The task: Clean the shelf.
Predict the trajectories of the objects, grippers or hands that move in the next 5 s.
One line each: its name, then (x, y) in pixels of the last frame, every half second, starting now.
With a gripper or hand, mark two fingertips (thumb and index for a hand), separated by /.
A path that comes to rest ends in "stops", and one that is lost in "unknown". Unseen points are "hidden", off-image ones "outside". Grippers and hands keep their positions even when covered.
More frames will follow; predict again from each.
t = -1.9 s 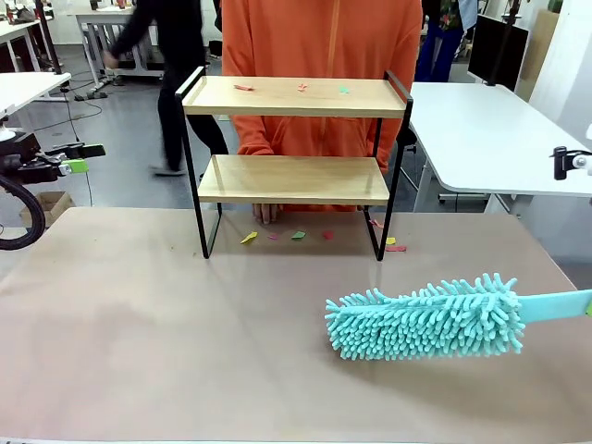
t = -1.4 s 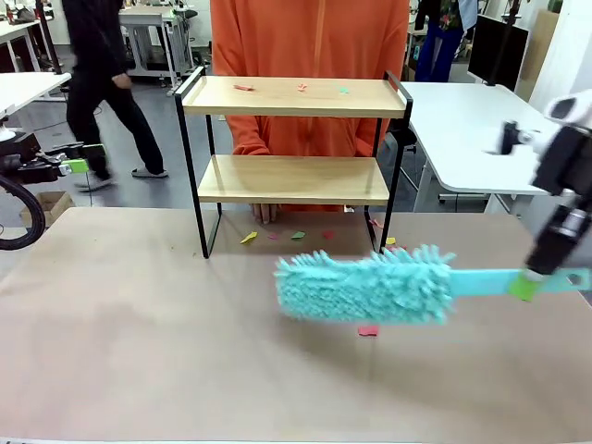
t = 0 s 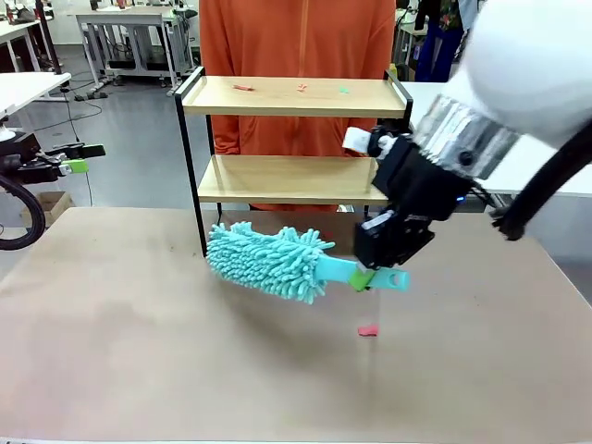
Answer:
turquoise microfiber duster: (296, 266) (276, 257) (255, 247) (235, 237) (234, 238) (233, 240) (233, 244) (233, 249) (242, 251) (264, 250) (287, 248)
robot's right gripper: (362, 287)/(356, 288) (284, 289)/(276, 289) (257, 279)/(249, 279) (245, 271)/(237, 271) (244, 274)/(236, 274) (233, 269)/(226, 268) (217, 270)/(210, 270) (222, 282)/(216, 281) (221, 282)/(215, 281) (237, 281)/(231, 281) (285, 283)/(279, 282)

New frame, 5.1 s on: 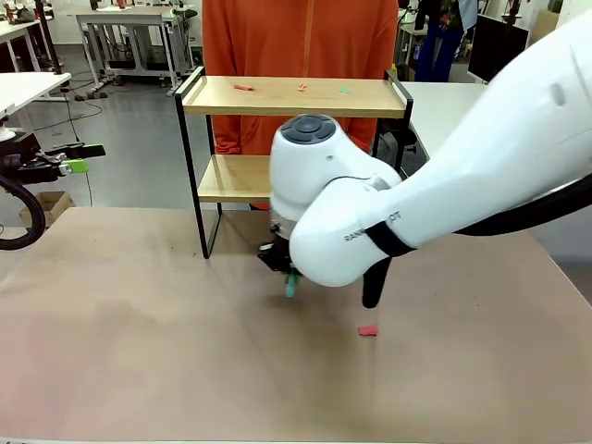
turquoise microfiber duster: (291, 248) (348, 252) (367, 249) (368, 251) (381, 259) (398, 268) (416, 277) (430, 279) (443, 280) (453, 281) (453, 281)
robot's right gripper: (296, 283)/(290, 282) (354, 290)/(348, 289) (379, 287)/(372, 286) (377, 291)/(370, 290) (385, 286)/(378, 285) (403, 281)/(396, 281) (479, 297)/(475, 300) (569, 291)/(567, 297) (578, 293)/(577, 300) stops

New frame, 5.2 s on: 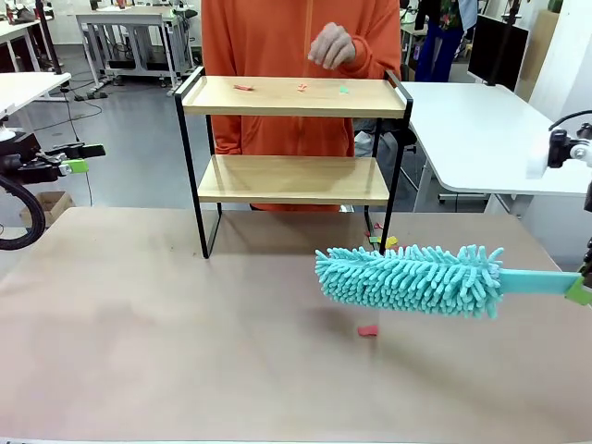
turquoise microfiber duster: (453, 281) (453, 281) (442, 262) (415, 213) (388, 165) (310, 113) (302, 103) (255, 51) (224, 53) (192, 55) (193, 63)
human hand on the right: (314, 51)/(310, 58) (311, 72)/(308, 81) (311, 67)/(309, 76) (313, 53)/(310, 63) (314, 39)/(312, 49) (352, 34)/(349, 41) outside outside outside outside outside
robot's right gripper: (577, 293)/(576, 300) (577, 293)/(576, 300) (577, 293)/(576, 300) (566, 277)/(564, 284) (481, 194)/(474, 198) (380, 157)/(369, 161) (379, 156)/(368, 160) (286, 75)/(275, 76) (236, 60)/(226, 59) (191, 74)/(181, 71) (188, 80)/(179, 77)

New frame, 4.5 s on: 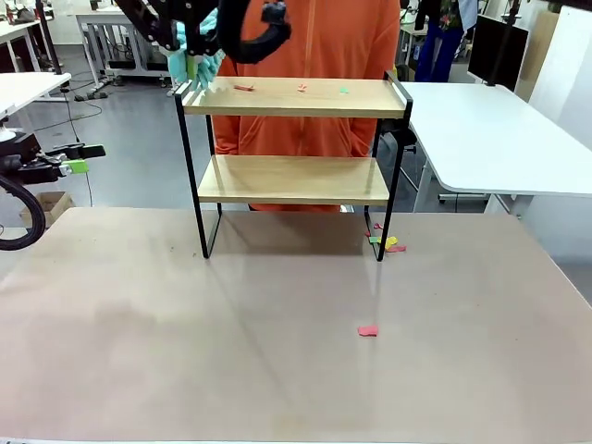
turquoise microfiber duster: (192, 55) (193, 63) (194, 71) (194, 79) (205, 81) (284, 84) (367, 84) (402, 83) (401, 83) (429, 59) (437, 32)
long red paper strip: (243, 88) (243, 88) (243, 88) (243, 88) hidden hidden hidden hidden hidden (440, 180) (459, 260)
crumpled coral paper scrap: (302, 88) (302, 88) (302, 88) (302, 88) (302, 88) hidden hidden (379, 191) stops
small mint green paper scrap: (344, 90) (344, 90) (344, 90) (344, 90) (344, 90) (344, 90) hidden (420, 238) stops
robot's right gripper: (191, 74)/(181, 71) (188, 80)/(179, 77) (187, 98)/(178, 96) (187, 100)/(178, 98) (205, 104)/(197, 101) (287, 109)/(279, 106) (385, 120)/(376, 117) (431, 109)/(421, 106) (426, 117)/(416, 114) (461, 79)/(450, 78) (476, 49)/(464, 49)

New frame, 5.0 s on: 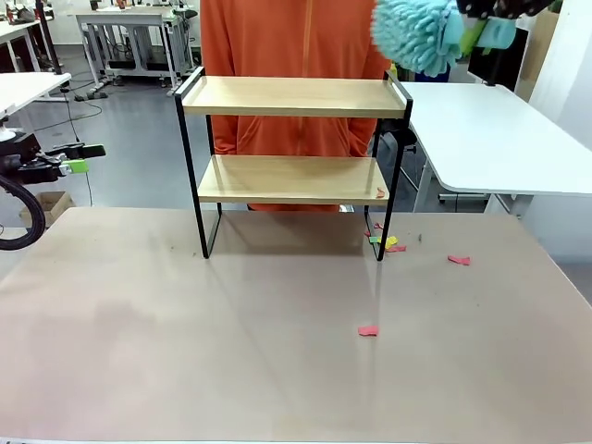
turquoise microfiber duster: (437, 32) (352, 92) (341, 228) (418, 326) (439, 327) (437, 330) (437, 330) (437, 330) (425, 314) (376, 242) (360, 225)
robot's left gripper: (89, 167)/(105, 150) (89, 167)/(105, 150) (89, 167)/(105, 150) (89, 167)/(105, 150) (89, 167)/(105, 150) (89, 167)/(105, 150) (89, 167)/(105, 150) (89, 167)/(105, 150) (89, 167)/(105, 151) (76, 159)/(97, 139) (76, 178)/(95, 156)
robot's right gripper: (476, 49)/(464, 49) (428, 96)/(419, 96) (440, 239)/(437, 244) (540, 303)/(539, 310) (572, 306)/(572, 313) (569, 308)/(569, 315) (569, 308)/(569, 315) (569, 308)/(569, 315) (566, 305)/(566, 312) (479, 215)/(480, 219) (474, 201)/(476, 205)

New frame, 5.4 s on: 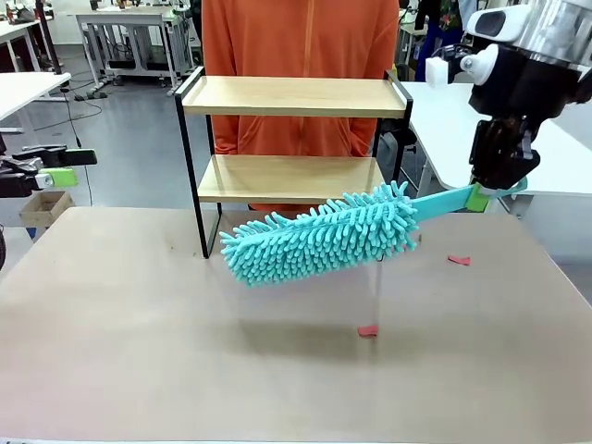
turquoise microfiber duster: (359, 228) (336, 212) (320, 202) (318, 201) (318, 201) (319, 202) (320, 203) (320, 205) stops
robot's left gripper: (78, 177)/(96, 156) (109, 193)/(123, 167) (167, 186)/(168, 159) (191, 199)/(193, 171) (198, 208)/(204, 179) (234, 219)/(239, 192) (256, 210)/(256, 205) stops
robot's right gripper: (470, 205)/(472, 210) (445, 200)/(447, 204) (424, 203)/(426, 208) (426, 204)/(428, 208) (425, 205)/(427, 209) (425, 205)/(427, 209) (428, 205)/(430, 209) (427, 206)/(429, 210) (427, 207)/(429, 211) (431, 186)/(446, 211) (484, 127)/(497, 146)

